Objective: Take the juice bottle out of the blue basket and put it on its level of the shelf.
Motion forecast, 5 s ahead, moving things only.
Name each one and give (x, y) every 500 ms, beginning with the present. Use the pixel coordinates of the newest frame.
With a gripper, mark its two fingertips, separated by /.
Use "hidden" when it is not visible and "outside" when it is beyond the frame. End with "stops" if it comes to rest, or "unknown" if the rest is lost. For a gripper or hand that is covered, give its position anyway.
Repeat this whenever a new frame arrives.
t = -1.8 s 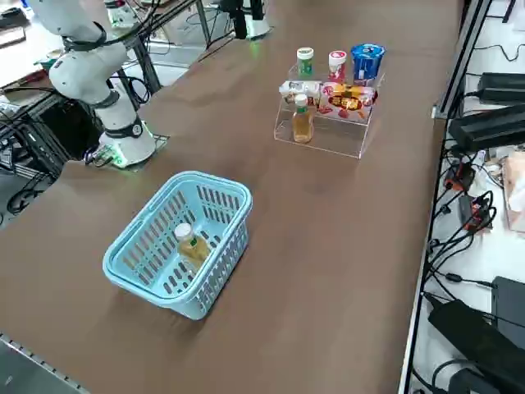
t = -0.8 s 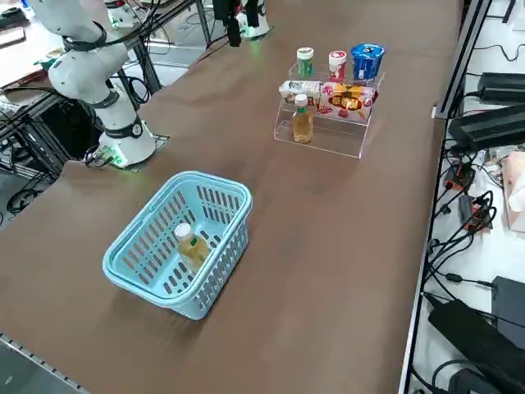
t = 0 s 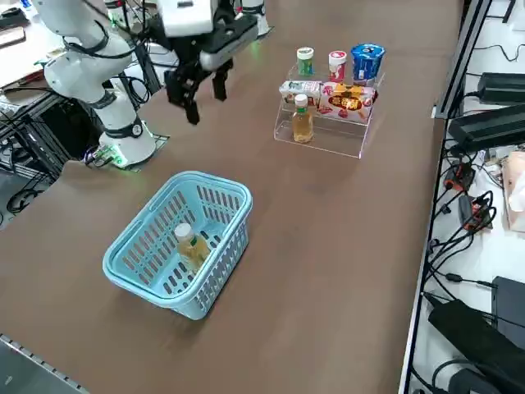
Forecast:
gripper: (194, 123)/(222, 100) (177, 172)/(204, 147) (178, 200)/(203, 173) (173, 224)/(197, 197) (173, 237)/(196, 209) (174, 239)/(197, 212) (177, 246)/(199, 219) (176, 251)/(198, 223) (175, 253)/(197, 227) (177, 254)/(197, 229) (178, 254)/(197, 231)

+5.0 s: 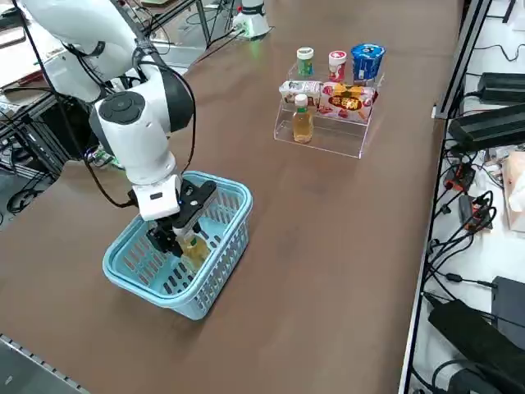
juice bottle with white cap: (193, 249) (193, 249) (194, 250) (192, 244) (187, 231) (185, 199) (221, 160) (269, 121) (304, 114) (328, 117) (334, 117)
gripper: (178, 254)/(197, 231) (179, 254)/(196, 233) (182, 252)/(195, 236) (183, 252)/(196, 236) (178, 234)/(189, 216) (169, 200)/(182, 181) (214, 143)/(221, 126) (275, 105)/(272, 92) (316, 108)/(305, 98) (337, 107)/(323, 100) (343, 105)/(327, 100)

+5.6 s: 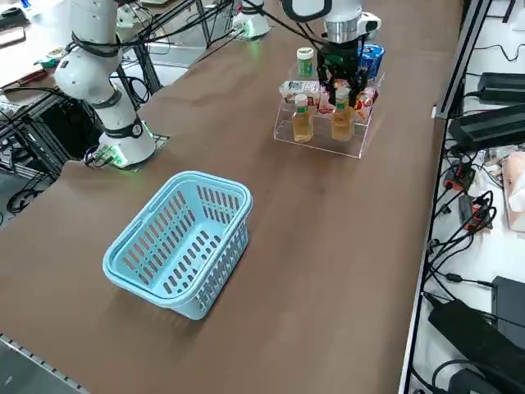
juice bottle with white cap: (342, 116) (341, 117) (340, 119) (339, 120) (340, 122) (339, 123) (339, 124) stops
gripper: (352, 106)/(336, 104) (351, 109)/(334, 107) (350, 108)/(334, 106) (348, 113)/(332, 111) (349, 113)/(333, 111) (348, 113)/(333, 112) (349, 116)/(333, 114) (354, 113)/(330, 110) (358, 110)/(330, 107) (356, 95)/(327, 88) (350, 92)/(322, 80)

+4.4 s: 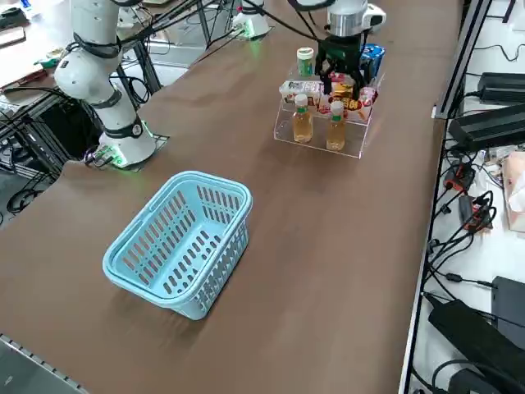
gripper: (356, 100)/(328, 94) (352, 93)/(323, 83) (340, 79)/(317, 62) (313, 67)/(305, 43) (285, 71)/(290, 49) (260, 60)/(271, 40) (245, 49)/(260, 29) (233, 45)/(250, 25) (223, 48)/(246, 30) stops

